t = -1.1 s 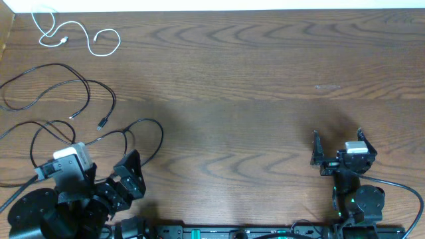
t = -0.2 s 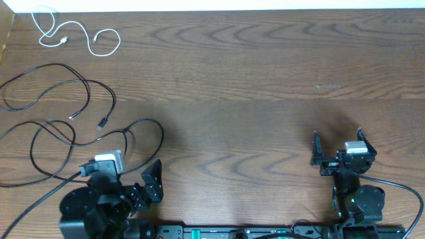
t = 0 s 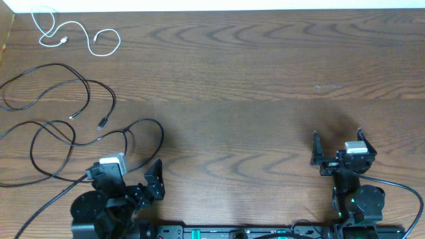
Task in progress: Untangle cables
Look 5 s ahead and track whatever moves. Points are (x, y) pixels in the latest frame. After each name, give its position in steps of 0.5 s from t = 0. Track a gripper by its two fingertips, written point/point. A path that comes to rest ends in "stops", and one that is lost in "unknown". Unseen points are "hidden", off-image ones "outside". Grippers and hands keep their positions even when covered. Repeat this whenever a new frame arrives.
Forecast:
robot's left gripper: (126, 161)/(161, 160) (126, 153)/(159, 151) (126, 140)/(158, 139) (122, 136)/(153, 132) (119, 136)/(152, 133) stops

